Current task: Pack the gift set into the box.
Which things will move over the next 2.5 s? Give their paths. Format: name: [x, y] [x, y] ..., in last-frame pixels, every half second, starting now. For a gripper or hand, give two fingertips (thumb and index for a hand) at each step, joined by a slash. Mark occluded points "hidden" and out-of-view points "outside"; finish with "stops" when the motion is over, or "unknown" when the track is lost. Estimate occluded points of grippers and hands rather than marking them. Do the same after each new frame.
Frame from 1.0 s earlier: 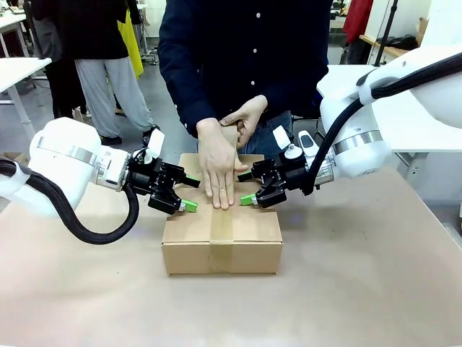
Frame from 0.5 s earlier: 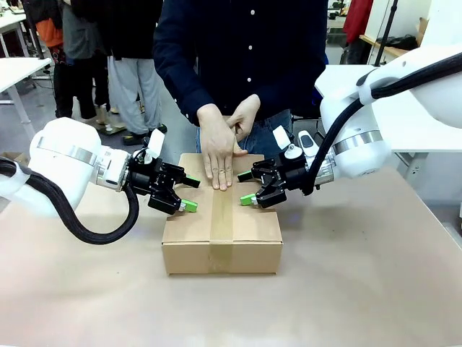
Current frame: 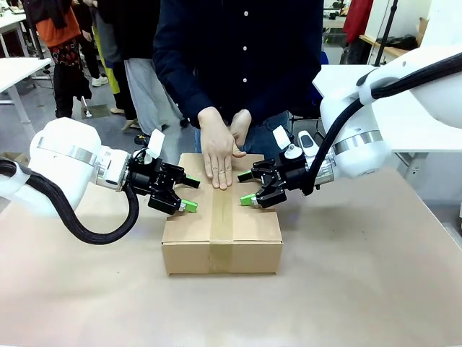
brown packing tape roll: [228, 143] [250, 146] [273, 150] hidden hidden hidden
hand on the left: [245, 154]/[230, 185] [235, 154]/[222, 178] [224, 155]/[215, 171] outside outside [182, 171]/[180, 181]
hand on the right: [230, 137]/[235, 152] [245, 143]/[255, 153] [261, 150]/[275, 155] [267, 159]/[274, 168] [274, 167]/[280, 176] [266, 167]/[272, 177]
robot's left gripper: [196, 209]/[199, 185] [196, 209]/[199, 185] [196, 209]/[200, 185] [196, 209]/[200, 185] [115, 170]/[132, 161] [42, 177]/[56, 190]
robot's right gripper: [238, 180]/[240, 201] [238, 180]/[240, 201] [238, 180]/[240, 201] [238, 180]/[240, 201] [316, 145]/[318, 153] [410, 204]/[415, 198]

